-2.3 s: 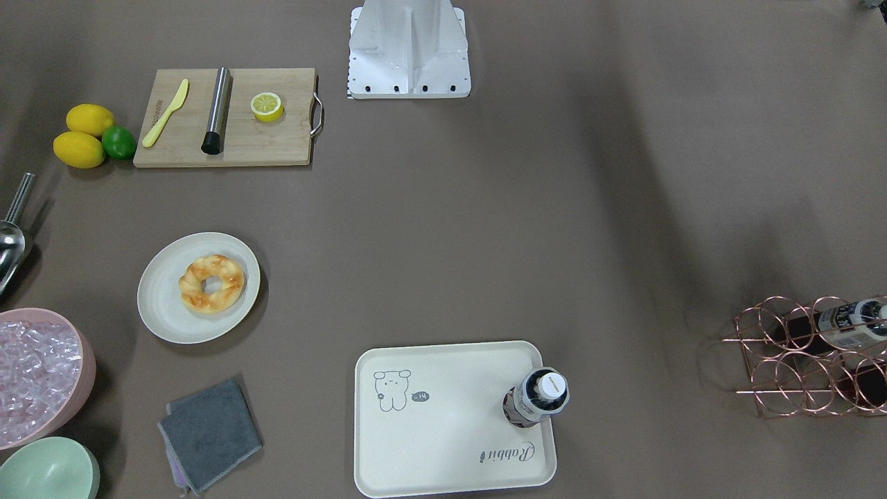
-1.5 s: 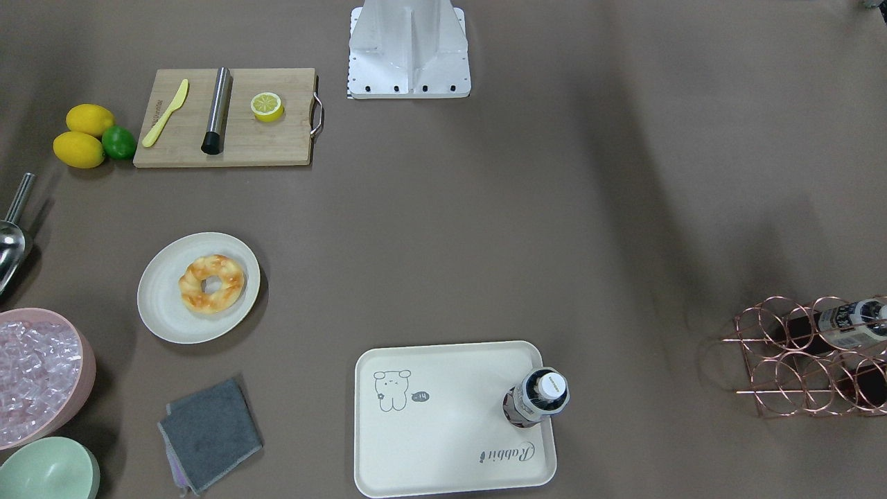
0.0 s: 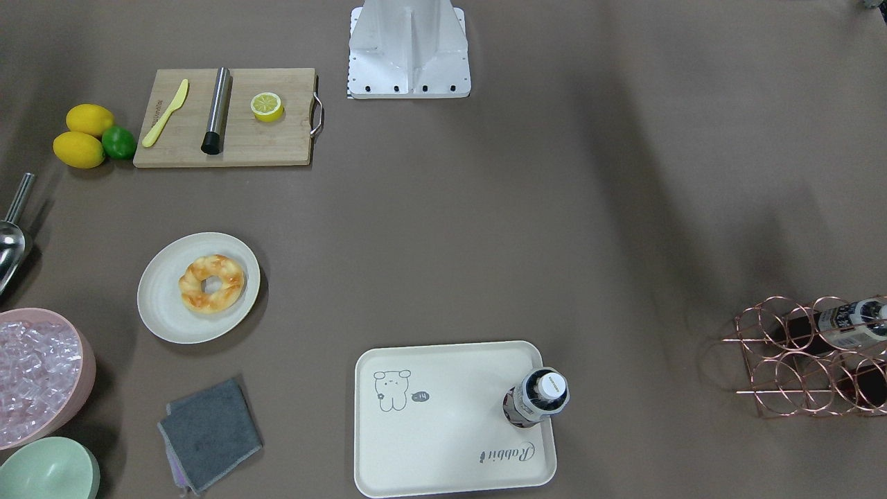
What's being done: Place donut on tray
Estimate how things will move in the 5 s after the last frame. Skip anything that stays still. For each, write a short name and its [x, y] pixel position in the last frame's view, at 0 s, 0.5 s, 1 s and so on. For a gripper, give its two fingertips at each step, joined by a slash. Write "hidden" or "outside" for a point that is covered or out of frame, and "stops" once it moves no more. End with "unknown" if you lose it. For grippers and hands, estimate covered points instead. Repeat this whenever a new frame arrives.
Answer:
round white plate: [198, 287] [198, 287] [198, 287] [198, 287] [198, 287] [198, 287] [198, 287] [198, 287] [198, 287] [199, 287] [243, 306]
golden donut: [212, 284] [212, 284] [212, 284] [212, 284] [212, 284] [212, 284] [212, 284] [212, 284] [212, 284] [212, 284] [255, 303]
black robot gripper: outside outside outside outside outside outside outside outside [168, 261]/[168, 277] [163, 265]/[162, 279] [204, 281]/[202, 294]

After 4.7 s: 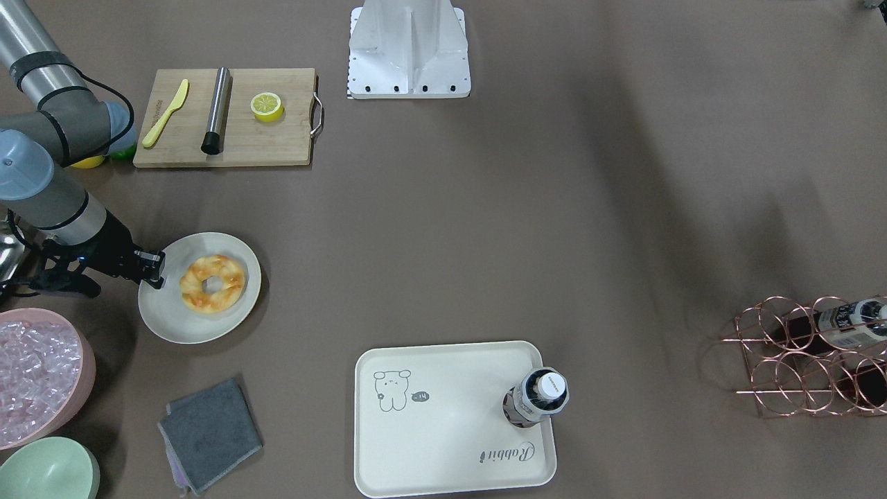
round white plate: [200, 287] [269, 317] [339, 348] [406, 379] [430, 409] [438, 419] stops
golden donut: [212, 284] [281, 315] [350, 346] [417, 377] [441, 408] [450, 419] stops
black robot gripper: [161, 266]/[159, 280] [231, 290]/[228, 302] [302, 314]/[296, 324] [370, 338]/[362, 346] [401, 359]/[393, 366] [397, 347]/[388, 356] [377, 322]/[368, 335] outside outside outside outside

